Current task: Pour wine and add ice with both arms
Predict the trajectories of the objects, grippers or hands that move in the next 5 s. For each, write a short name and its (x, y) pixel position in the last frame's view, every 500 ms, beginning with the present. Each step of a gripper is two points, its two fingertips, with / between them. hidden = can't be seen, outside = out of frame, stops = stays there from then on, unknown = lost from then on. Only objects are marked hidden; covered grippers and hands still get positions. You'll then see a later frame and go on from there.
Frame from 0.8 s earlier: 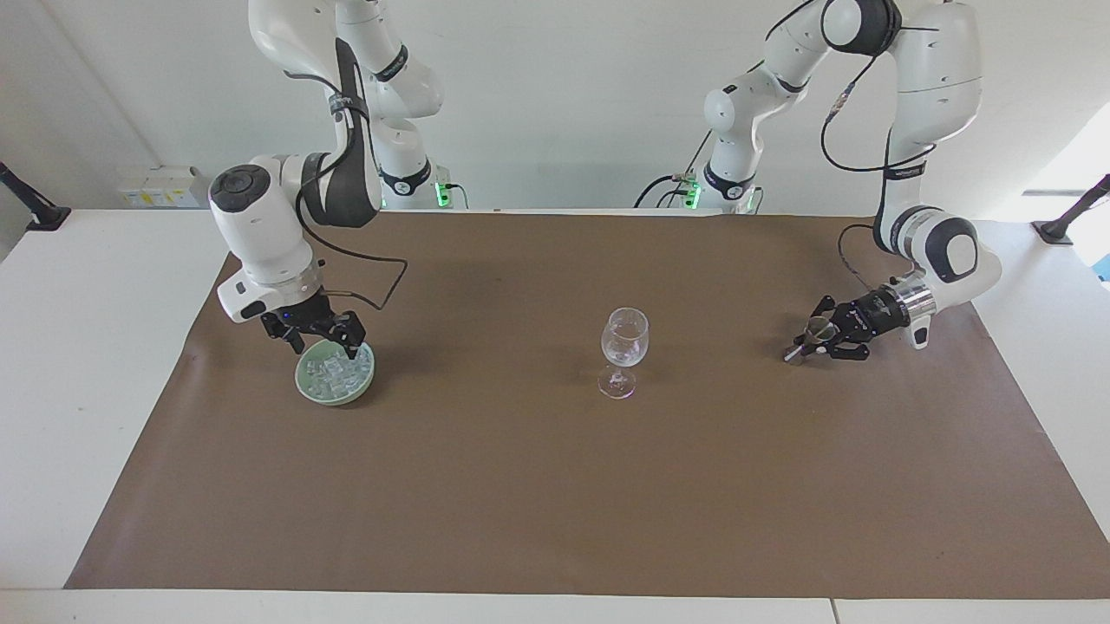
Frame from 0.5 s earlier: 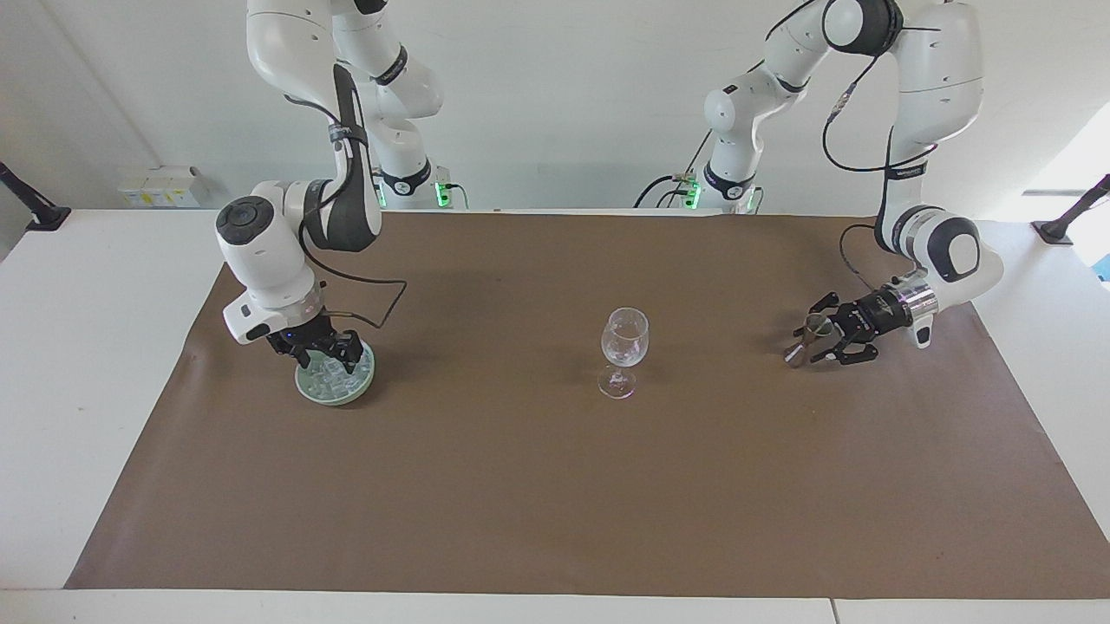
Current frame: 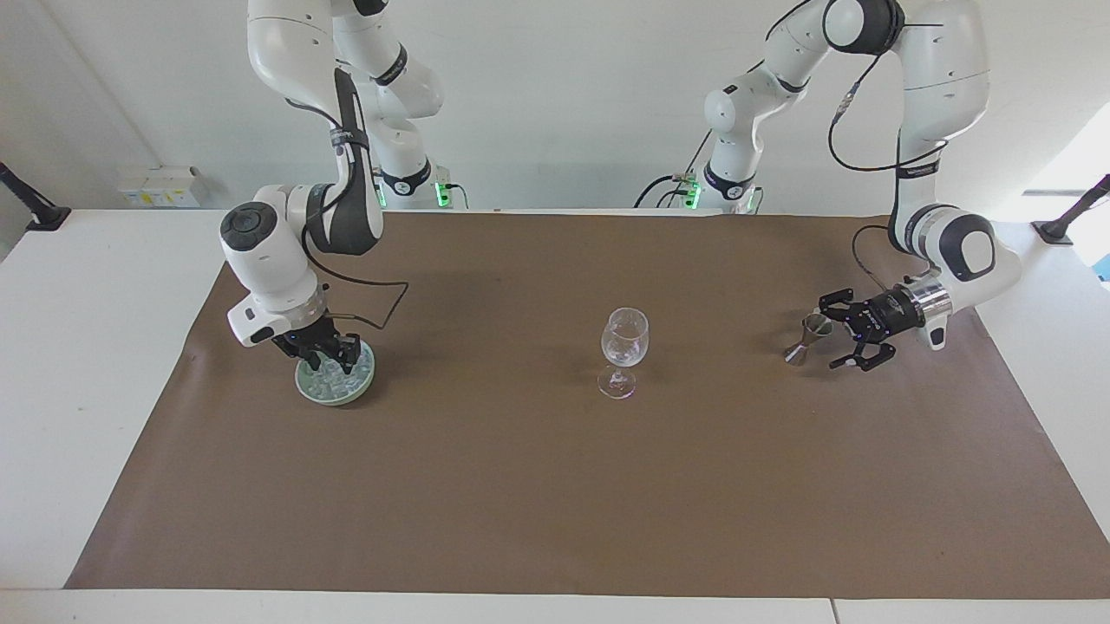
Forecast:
clear ice cube: (330, 367) (327, 366) (355, 328) (455, 301) (508, 295) (615, 299) (626, 311) (626, 318) (626, 329) (624, 345) (624, 345)
robot's left gripper: (835, 364)/(810, 325) (865, 356)/(842, 318) (881, 347)/(864, 312) (910, 340)/(899, 310) (931, 323)/(930, 299) (951, 304)/(961, 286) (945, 290)/(972, 278) (913, 276)/(958, 272) (869, 257)/(925, 256) (858, 241)/(915, 239) (829, 233)/(885, 230)
robot's right gripper: (323, 367)/(343, 369) (313, 358)/(330, 360) (369, 307)/(388, 309) (468, 289)/(483, 292) (562, 281)/(573, 286) (610, 294)/(621, 299) (621, 305)/(633, 311) (616, 310)/(629, 317) (610, 310)/(628, 319) (518, 282)/(555, 296) (400, 234)/(449, 242)

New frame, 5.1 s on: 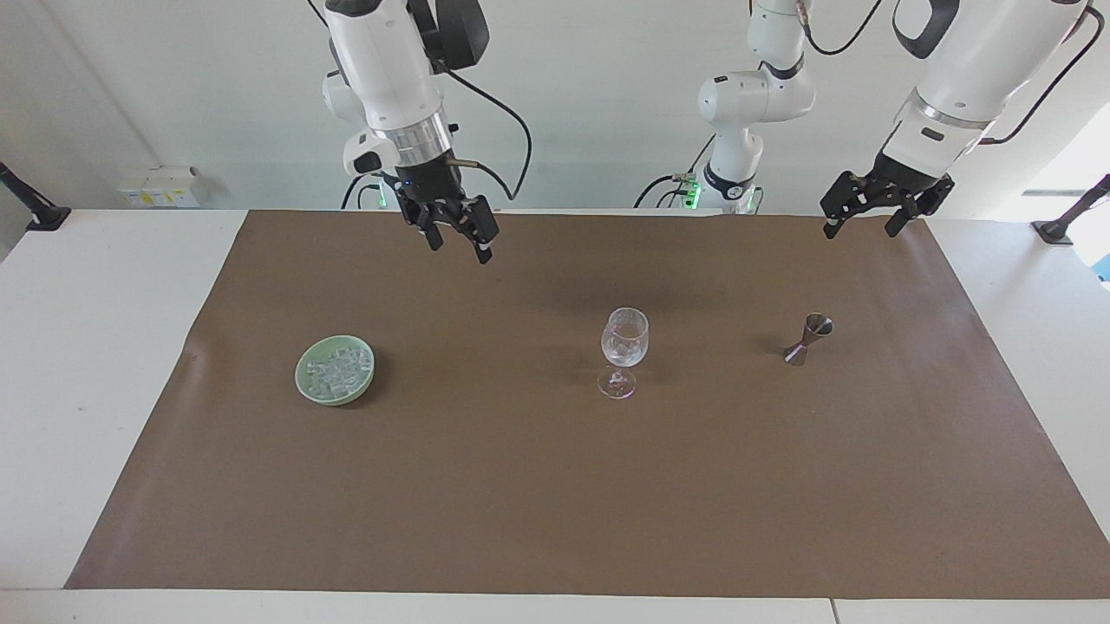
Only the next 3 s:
robot's left gripper: (828, 233)/(885, 230) (829, 234)/(885, 233) (828, 235)/(885, 234) (834, 237)/(892, 236) (830, 258)/(888, 258) (818, 264)/(875, 264) (821, 254)/(879, 255)
robot's right gripper: (388, 230)/(439, 238) (303, 185)/(366, 190) (281, 204)/(345, 209) (293, 204)/(354, 209) (289, 203)/(351, 209) (277, 201)/(339, 208) (277, 201)/(338, 208)

